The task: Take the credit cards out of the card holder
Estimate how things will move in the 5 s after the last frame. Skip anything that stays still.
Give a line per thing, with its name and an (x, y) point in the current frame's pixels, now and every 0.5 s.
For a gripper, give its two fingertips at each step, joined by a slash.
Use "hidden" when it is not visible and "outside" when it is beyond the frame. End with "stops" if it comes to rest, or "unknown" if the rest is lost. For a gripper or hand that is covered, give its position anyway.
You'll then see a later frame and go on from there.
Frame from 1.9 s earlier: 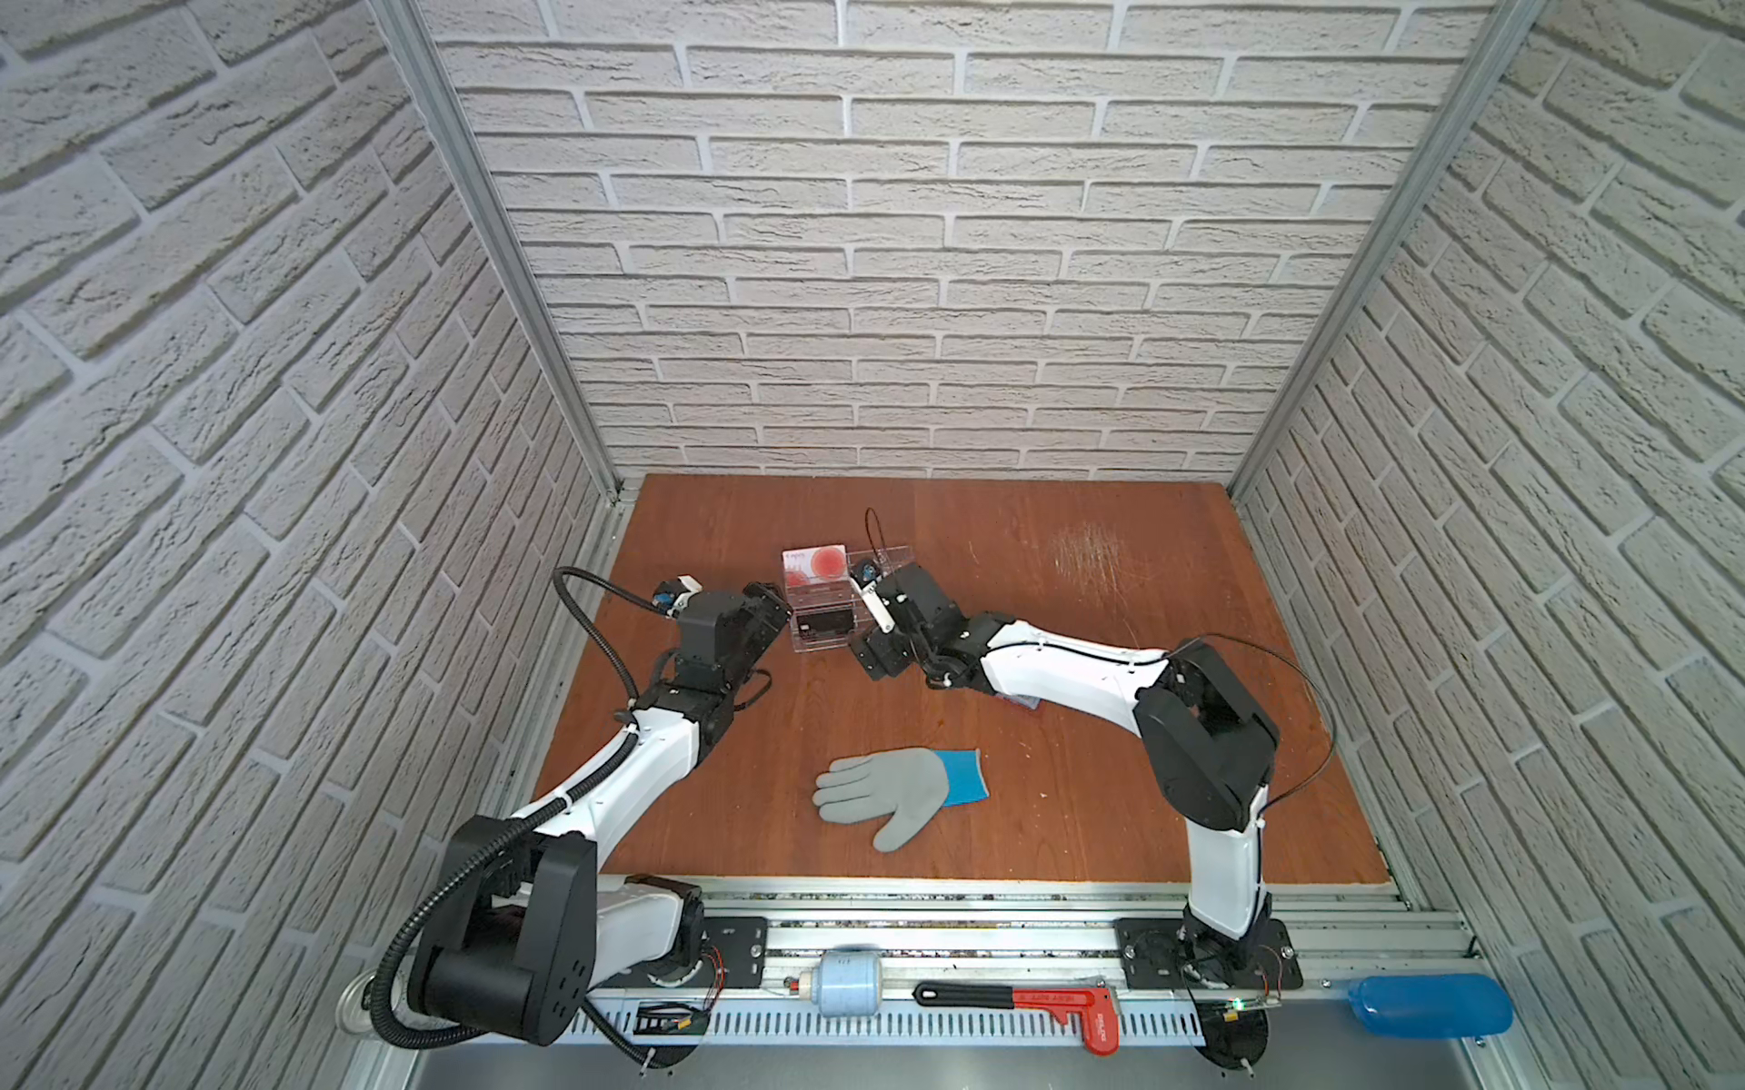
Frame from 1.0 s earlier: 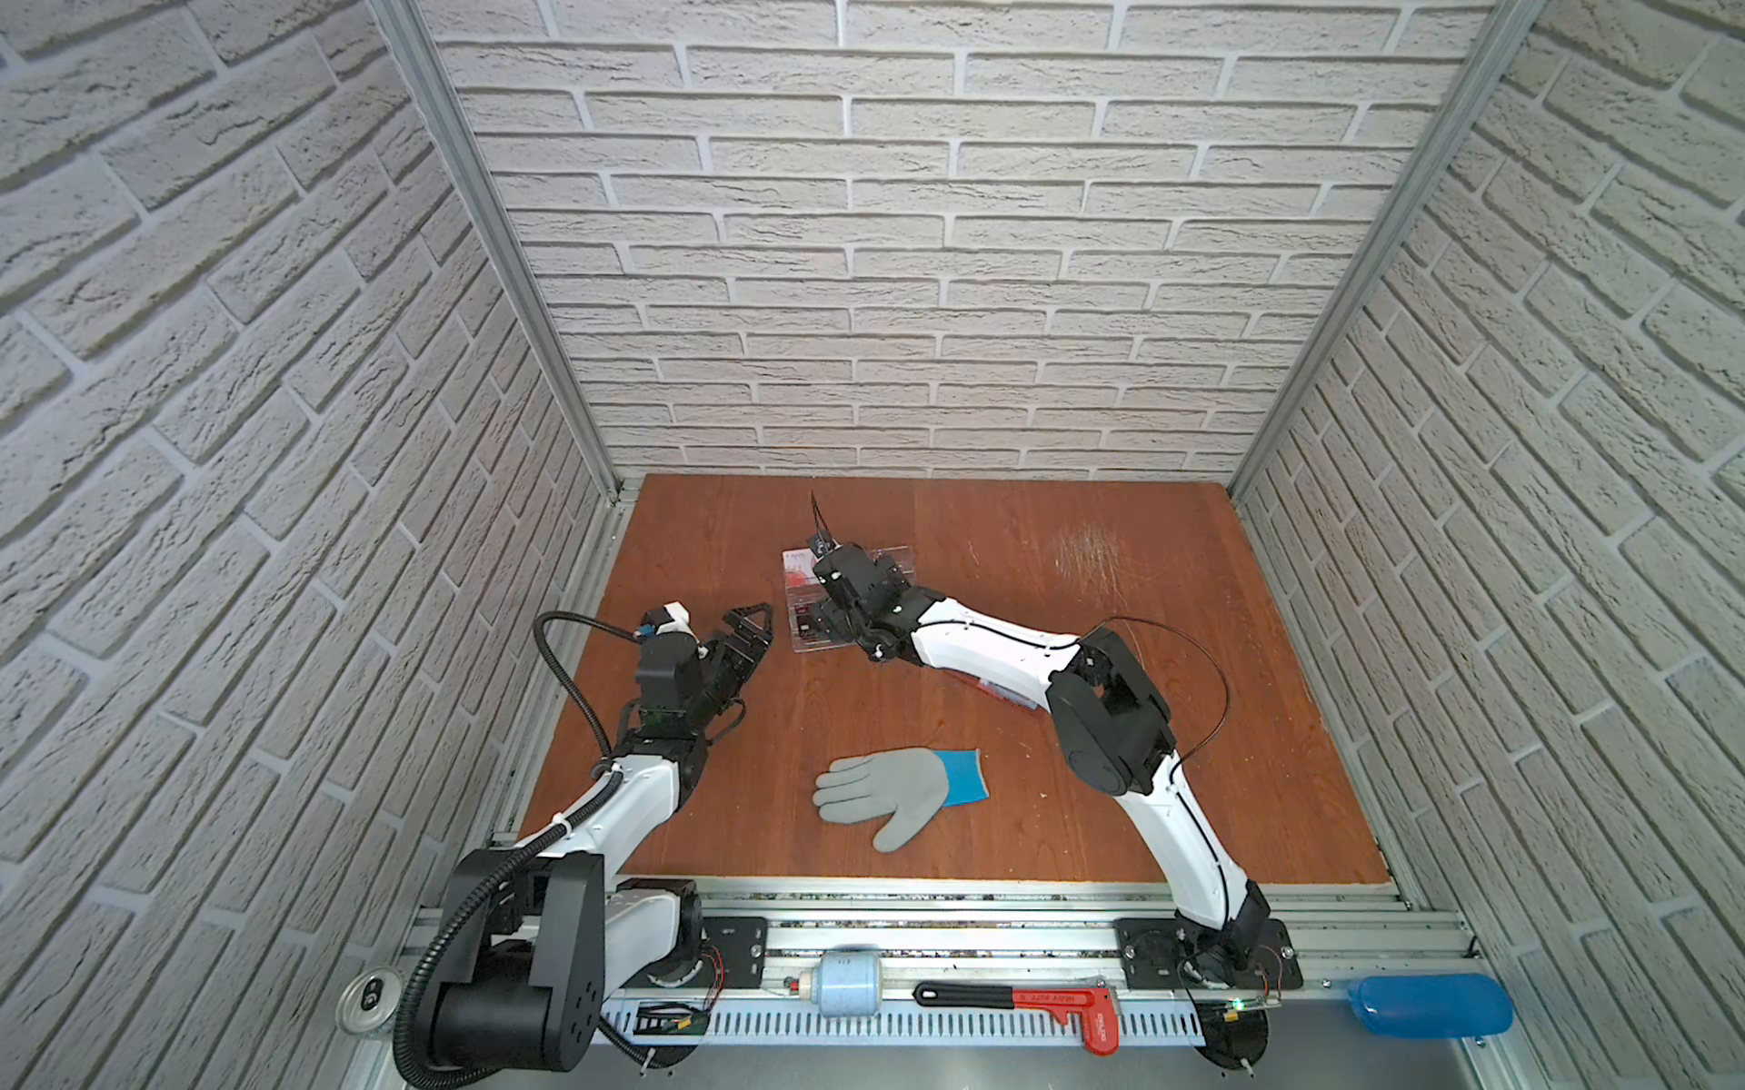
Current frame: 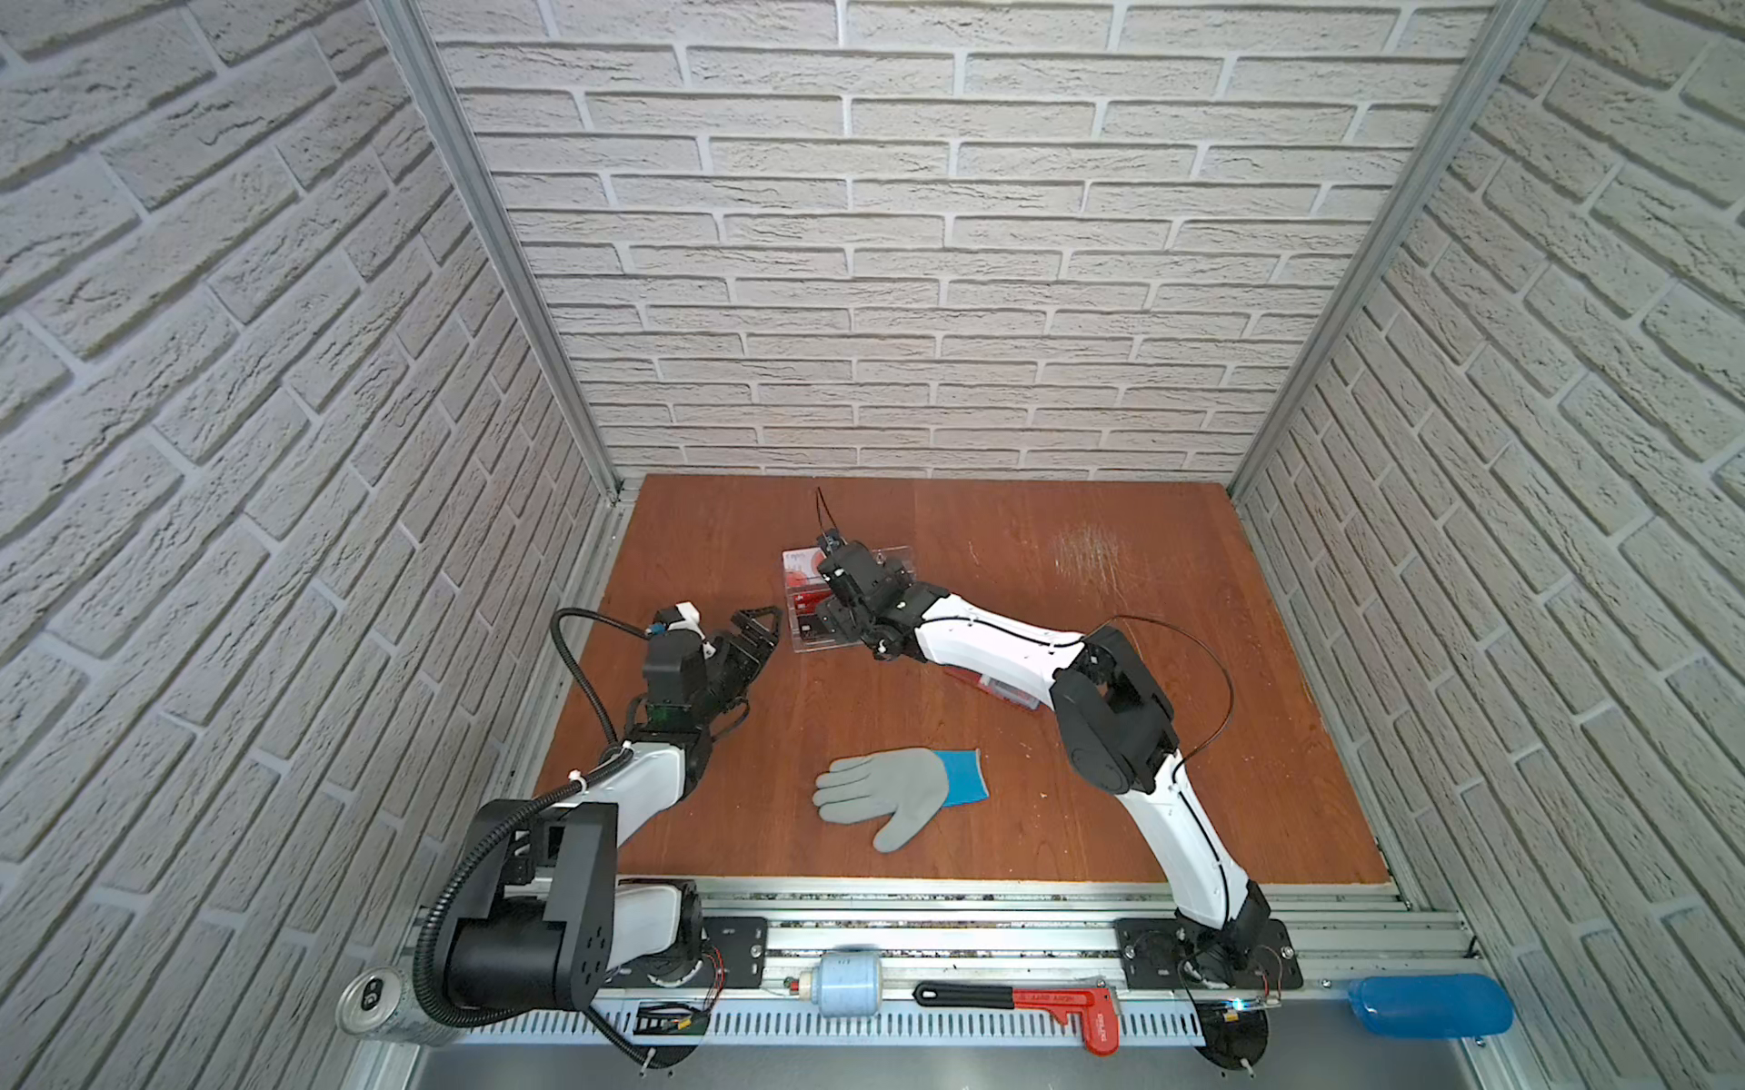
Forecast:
red card holder: (1009, 670) (1009, 670) (1007, 667) (1004, 665) (989, 670) (965, 681) stops
left gripper: (774, 608)/(780, 638) (780, 599)/(782, 632) (862, 587)/(858, 619) (927, 578)/(919, 608) (925, 579)/(918, 609) (924, 586)/(917, 616) (947, 603)/(931, 631) (960, 617)/(938, 647) (963, 621)/(941, 651) (963, 624)/(938, 654) (949, 621)/(924, 654)
right gripper: (815, 608)/(829, 627) (875, 589)/(889, 608) (959, 619)/(969, 635) (1024, 644)/(1032, 658) (1012, 650)/(1021, 664) (986, 656)/(997, 673) (1007, 656)/(1015, 675) (1008, 663)/(1017, 682) stops

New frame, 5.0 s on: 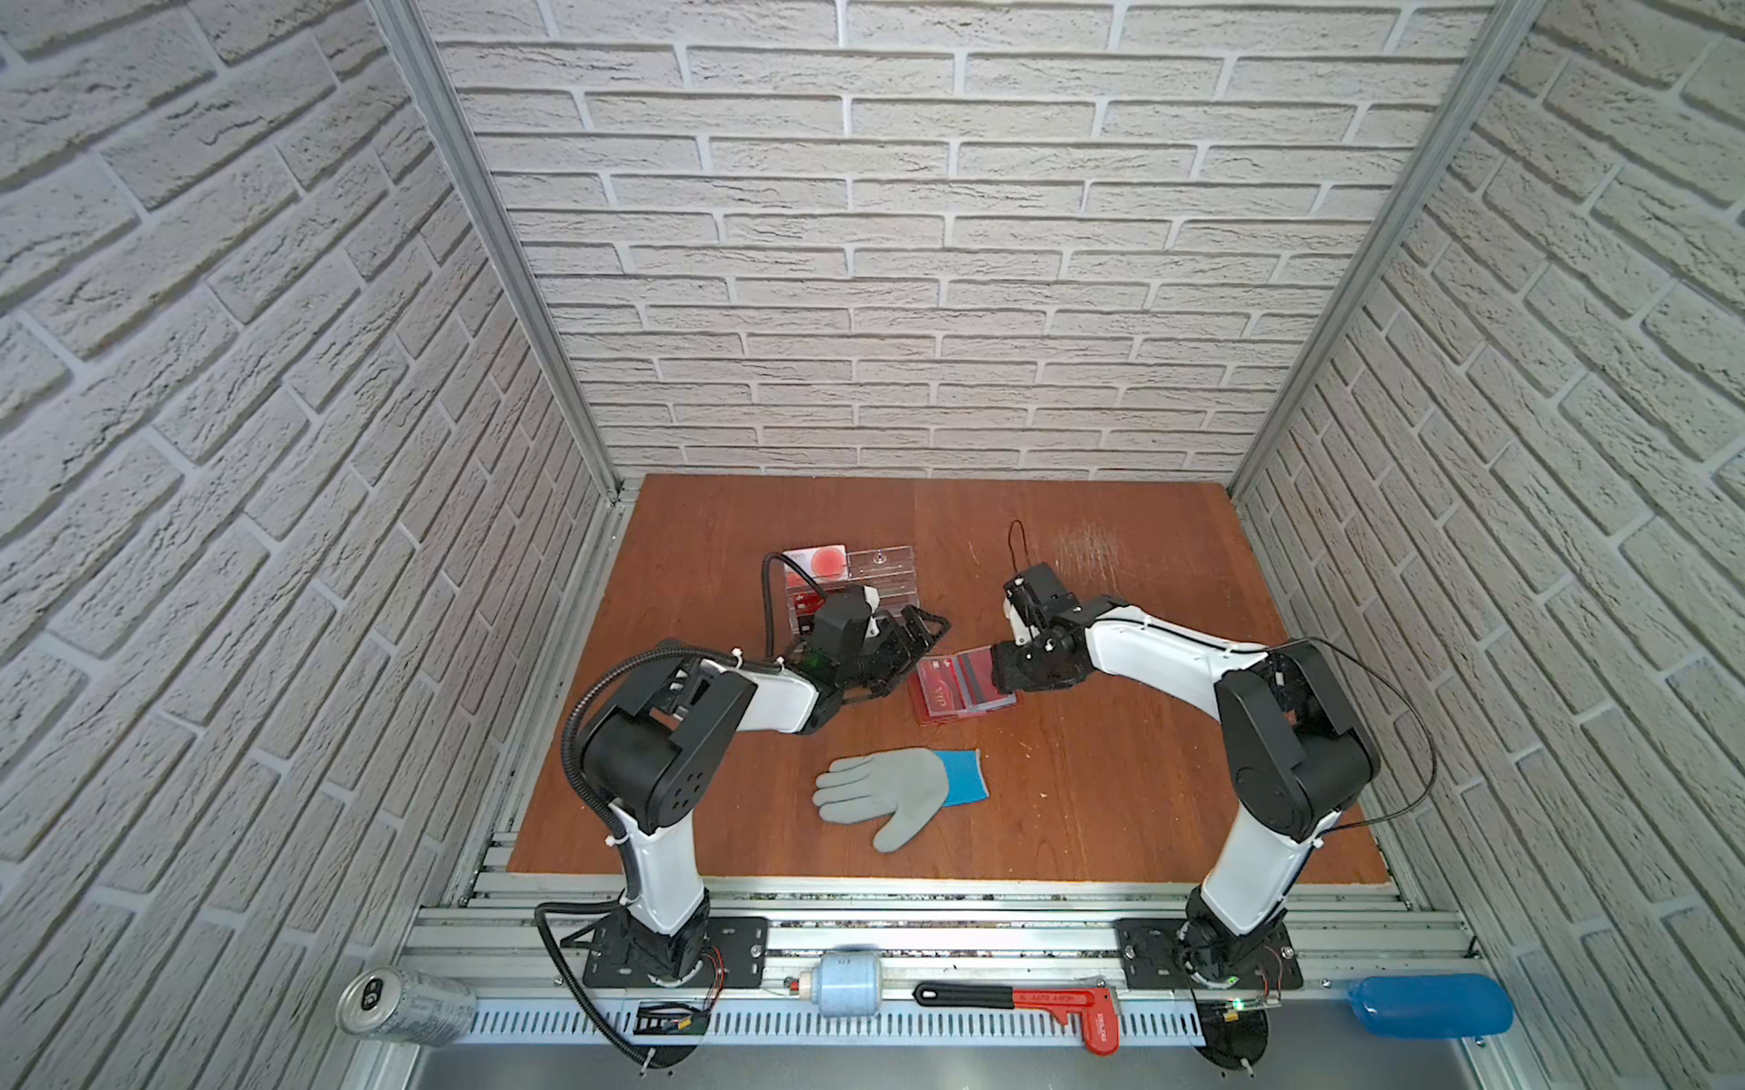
left gripper: (949, 621)/(924, 654) (957, 621)/(930, 651) (974, 623)/(944, 654) (981, 622)/(949, 654) (987, 621)/(954, 654) (989, 631)/(957, 661) (994, 637)/(959, 665) stops

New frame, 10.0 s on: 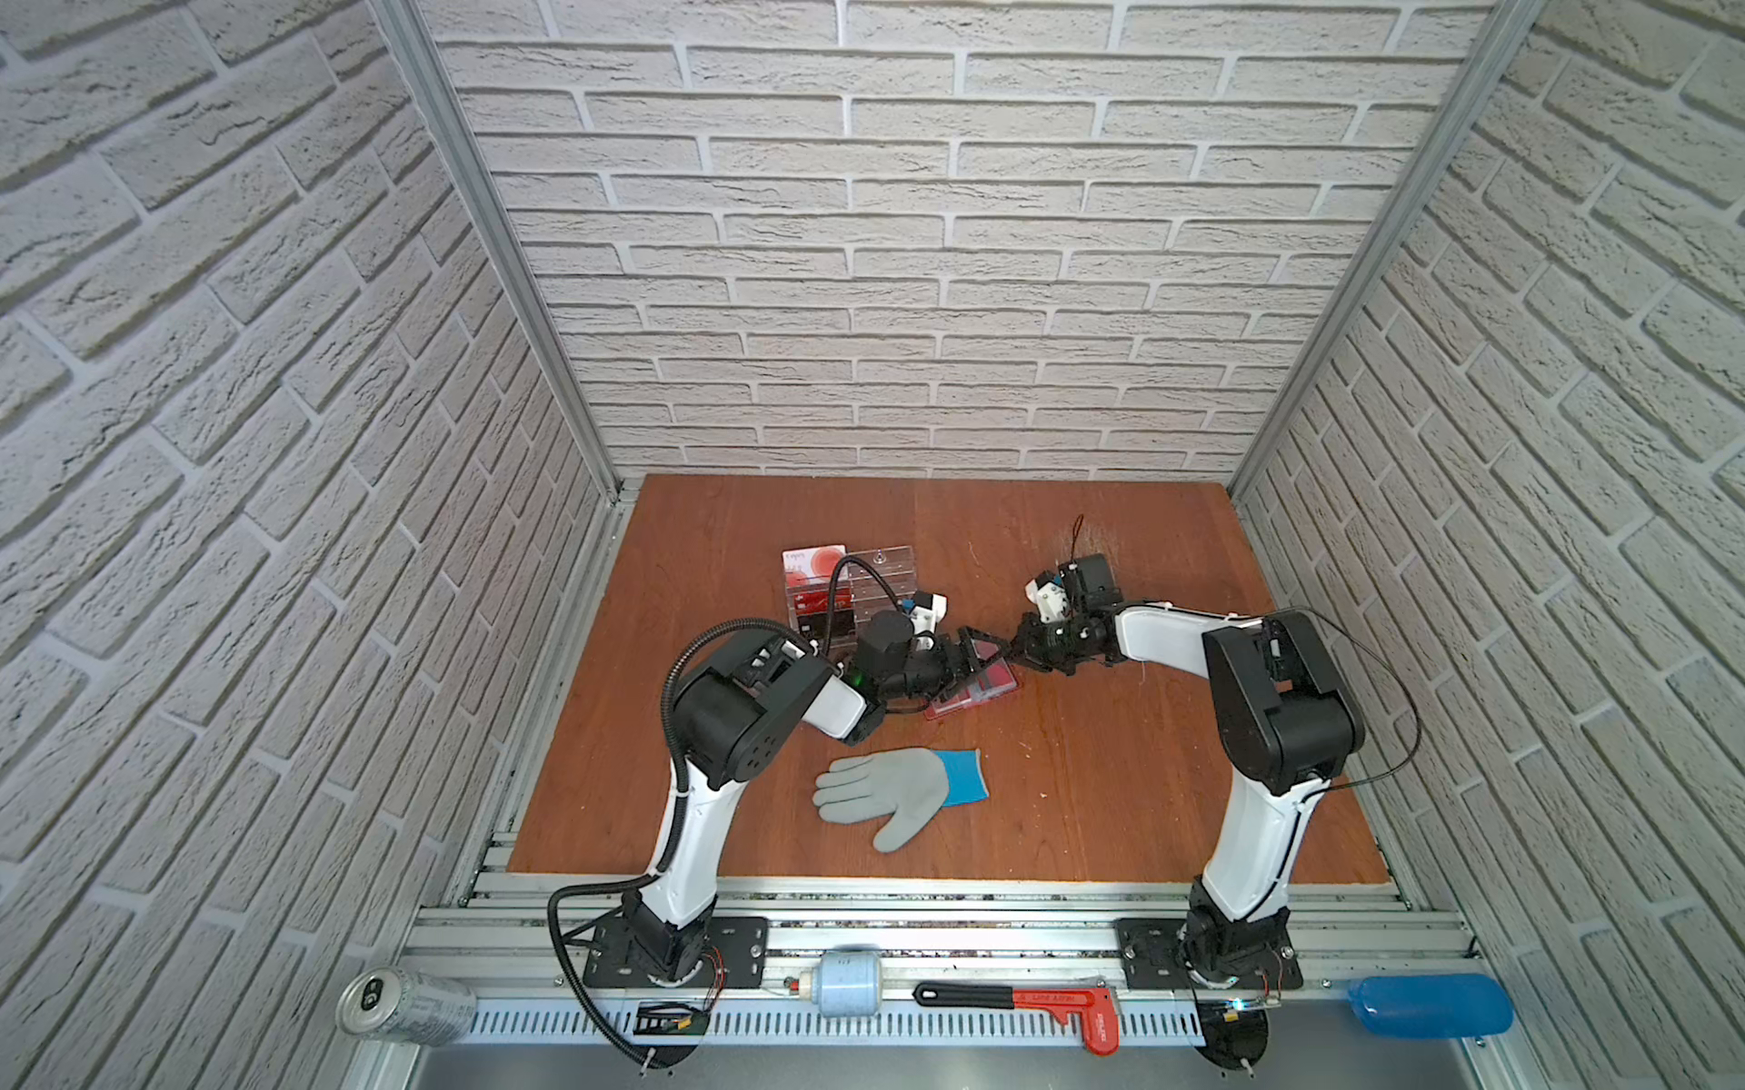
red credit card: (995, 673) (992, 670) (984, 659) (984, 659) (984, 659) (977, 661) (972, 663) (967, 664) (960, 665) (952, 665) (943, 665)
left gripper: (1006, 643)/(971, 670) (1003, 638)/(971, 668) (1003, 624)/(971, 659) (1006, 621)/(971, 657) (1006, 621)/(971, 657) (994, 625)/(958, 661) (985, 629)/(950, 663) (979, 633)/(947, 664) (971, 638)/(943, 668) (965, 651)/(943, 673) (954, 665)/(935, 679)

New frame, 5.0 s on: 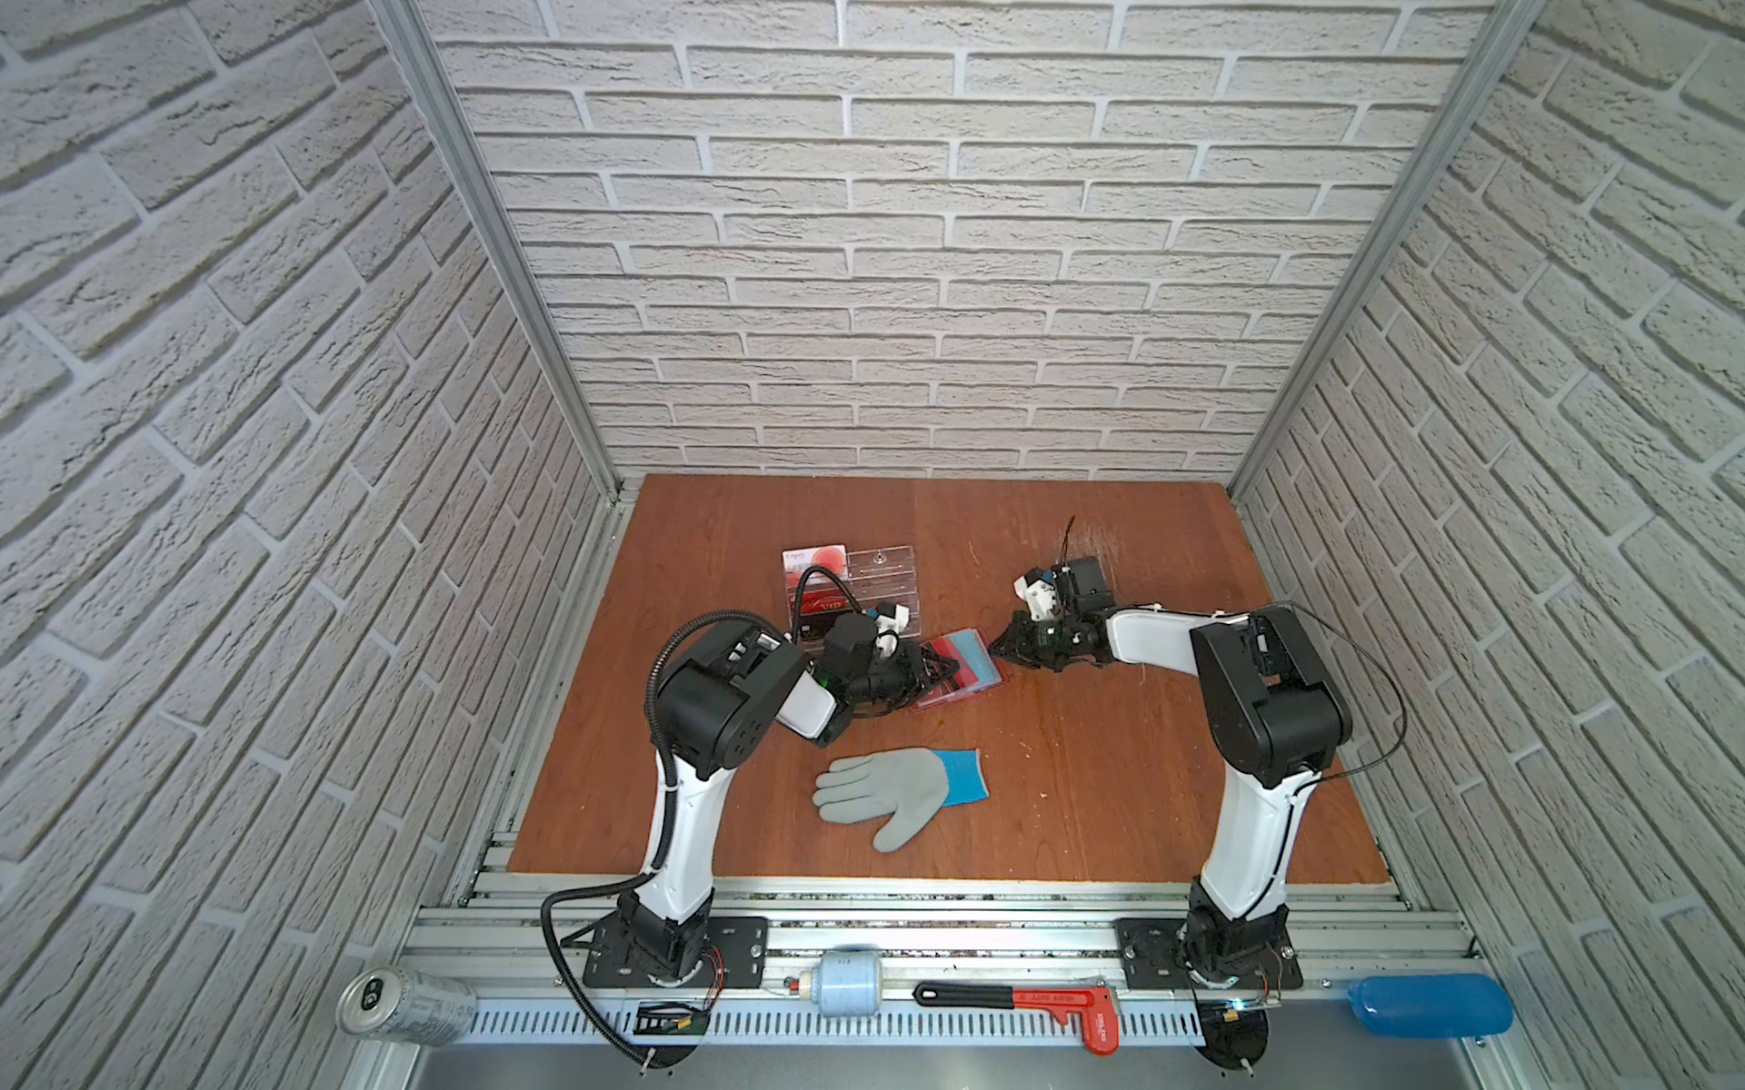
red credit card: (943, 665) (939, 665) (935, 665) (927, 661) (920, 627) (914, 601) (906, 594) (917, 592) stops
left gripper: (954, 665)/(935, 679) (948, 667)/(931, 679) (942, 669)/(927, 679) (931, 669)/(919, 677) (923, 633)/(914, 641) (915, 598)/(907, 610) (906, 587)/(898, 605) (919, 581)/(909, 596) stops
right gripper: (992, 643)/(1001, 654) (993, 644)/(1001, 655) (995, 645)/(1001, 656) (1003, 653)/(1008, 664) (1004, 650)/(1012, 670) (975, 642)/(990, 670) (947, 638)/(973, 677) (932, 623)/(961, 664) (932, 610)/(957, 653) stops

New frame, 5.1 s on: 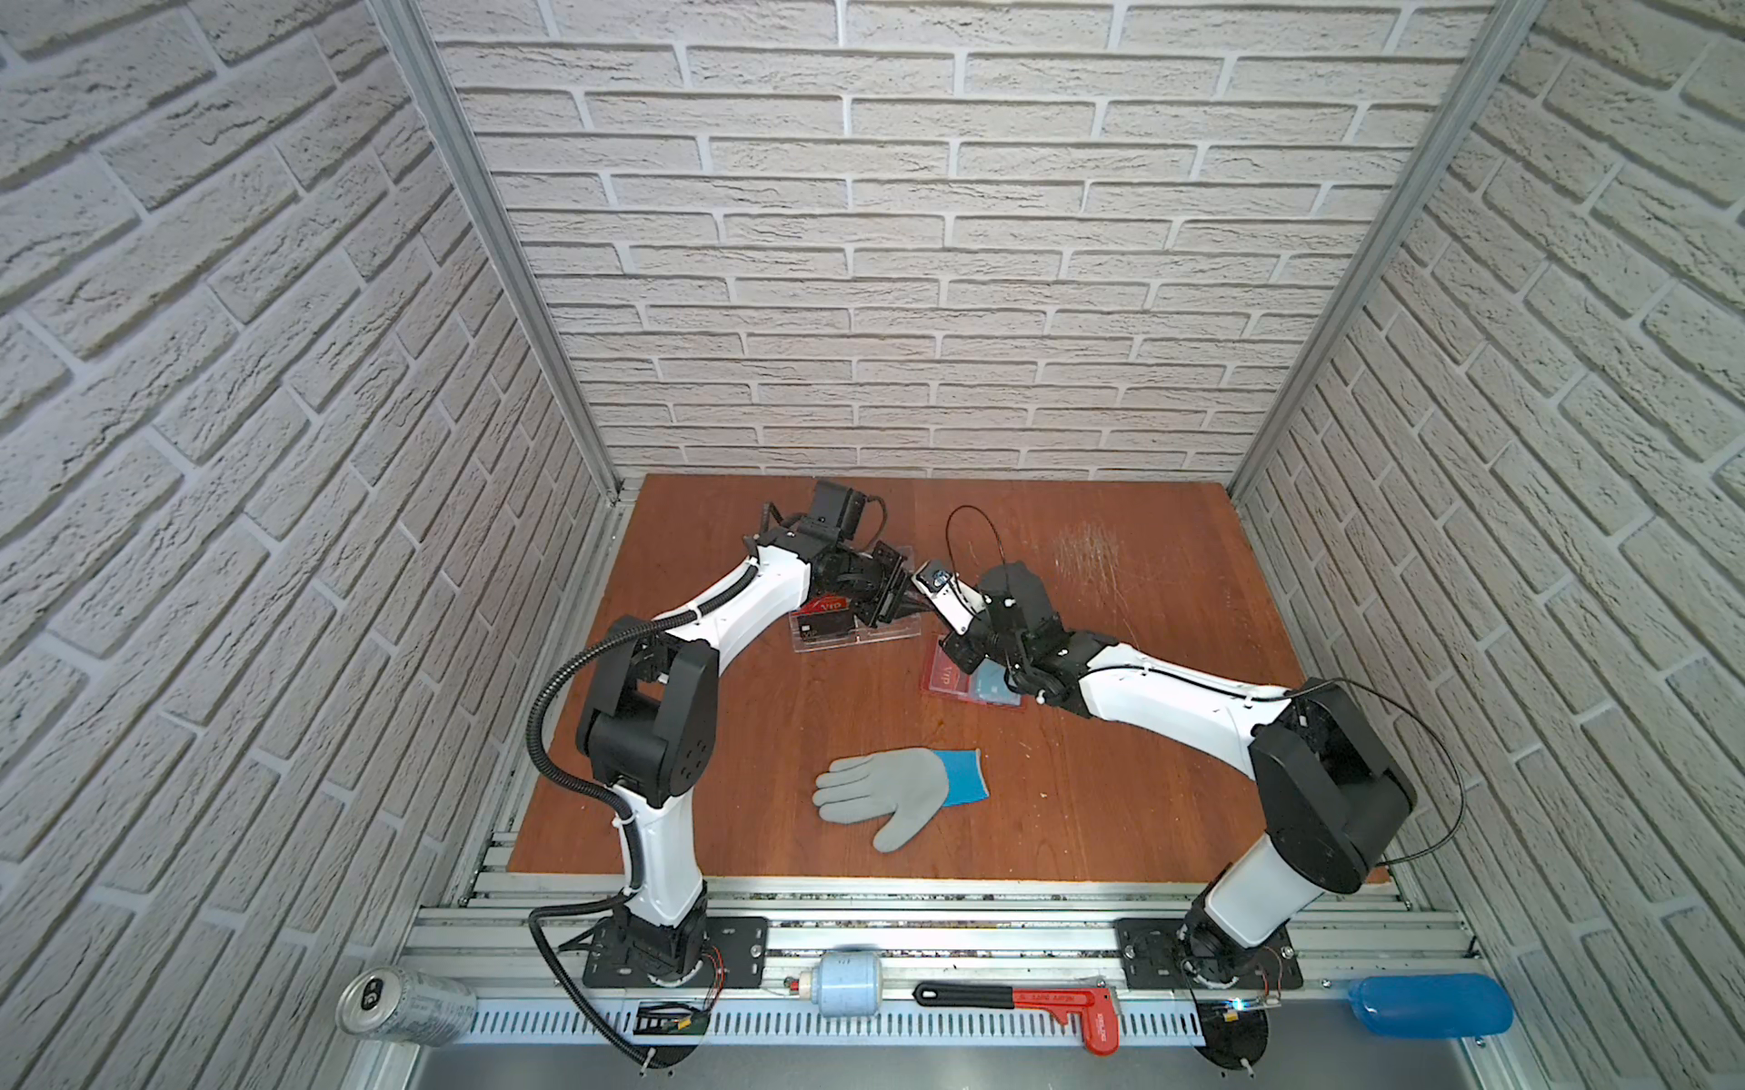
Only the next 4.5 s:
left gripper: (916, 578)/(913, 608) (908, 572)/(903, 608) (893, 574)/(883, 606) (897, 575)/(889, 601) (897, 587)/(889, 597) (896, 595)/(888, 603) (866, 608)/(857, 619) (788, 610)/(779, 629) (782, 621)/(772, 637) (813, 614)/(802, 627)
right gripper: (935, 610)/(949, 643) (938, 613)/(949, 640) (939, 614)/(949, 636) (934, 616)/(942, 633) (926, 619)/(937, 635) (923, 623)/(935, 640) (919, 635)/(936, 657) (919, 653)/(945, 690) (901, 651)/(933, 690) (900, 654)/(933, 692)

